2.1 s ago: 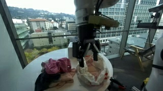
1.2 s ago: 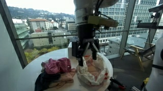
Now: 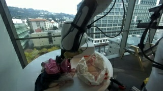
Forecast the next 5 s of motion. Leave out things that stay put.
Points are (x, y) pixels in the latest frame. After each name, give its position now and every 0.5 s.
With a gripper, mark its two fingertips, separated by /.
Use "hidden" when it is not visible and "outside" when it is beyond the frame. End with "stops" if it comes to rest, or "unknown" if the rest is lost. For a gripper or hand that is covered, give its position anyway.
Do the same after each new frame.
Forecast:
pink cloth: (57, 66) (57, 66) (56, 67) (57, 63) (61, 51) (70, 42) (87, 37) (106, 39) (101, 45) (96, 52) (94, 59)
gripper: (69, 62)/(60, 66) (65, 62)/(57, 66) (61, 66)/(58, 67) (55, 63)/(55, 63) (60, 43)/(59, 43) (69, 22)/(68, 22) (88, 16)/(87, 16) (109, 15)/(108, 15) (102, 26)/(100, 26) (100, 36)/(99, 36) (92, 44)/(91, 44)

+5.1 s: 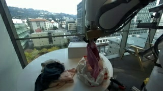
pink cloth: (93, 59) (94, 63) (94, 66) (94, 70) stops
gripper: (90, 45)/(89, 45) (90, 57)/(89, 57) (95, 65)/(95, 65) (94, 68)/(93, 69) (92, 62)/(87, 65) (88, 63)/(80, 67) (72, 65)/(63, 70) (60, 69)/(51, 76) (56, 70)/(48, 78) (54, 73)/(49, 79) (49, 70)/(48, 71)

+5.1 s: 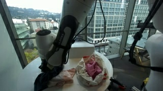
dark navy garment: (47, 76) (52, 63) (58, 50) (70, 39) (83, 36) (104, 39) (103, 38) (98, 36) (93, 38) (92, 45) (92, 53)
gripper: (49, 68)/(48, 69) (51, 45)/(50, 46) (59, 27)/(58, 27) (67, 12)/(65, 12) outside outside (100, 5)/(98, 5) outside (87, 8)/(85, 8) (90, 16)/(88, 16) (90, 29)/(89, 29)

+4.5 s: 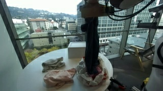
dark navy garment: (92, 45) (92, 52) (93, 59) (94, 63) (96, 65) (99, 66) (100, 65) (99, 64) stops
white and red plastic bag: (92, 71) (92, 71) (92, 71) (92, 71) (93, 71) (96, 70) (97, 70) stops
gripper: (89, 15)/(88, 15) (91, 28)/(89, 28) (89, 44)/(87, 44) (85, 55)/(84, 55) (90, 65)/(89, 65) (96, 67)/(94, 68) (97, 67)/(93, 68) (92, 57)/(84, 59) (80, 60)/(71, 65) (70, 69)/(61, 75) (66, 74)/(57, 81)

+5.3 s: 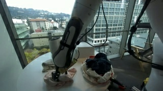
dark navy garment: (99, 64) (99, 64) (99, 64) (99, 64) (99, 64) (99, 64) (99, 65) (98, 66) stops
peach cloth: (59, 78) (60, 77) (59, 73) (63, 66) (76, 59) (90, 51) (95, 52) (97, 58) (97, 61) (96, 63) (96, 64)
gripper: (66, 74)/(58, 81) (63, 77)/(59, 81) (61, 75)/(60, 76) (61, 58)/(60, 58) (72, 41)/(71, 41) (90, 37)/(88, 37) (102, 44)/(101, 44) (100, 52)/(99, 52) (98, 60)/(97, 60) (97, 67)/(96, 67) (97, 62)/(92, 63)

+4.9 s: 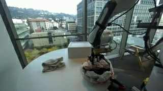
white and red plastic bag: (97, 70) (97, 70) (97, 70) (97, 70) (97, 70) (97, 70) (97, 70) (97, 70) (97, 70) (97, 70) (93, 71)
gripper: (97, 64)/(93, 65) (95, 57)/(86, 60) (91, 60)/(83, 63) (91, 65)/(82, 68) (93, 71)/(84, 75) (95, 74)/(86, 78) (89, 74)/(84, 75) (89, 73)/(88, 74) (91, 75)/(90, 75) (87, 77)/(87, 77) (79, 74)/(79, 74)

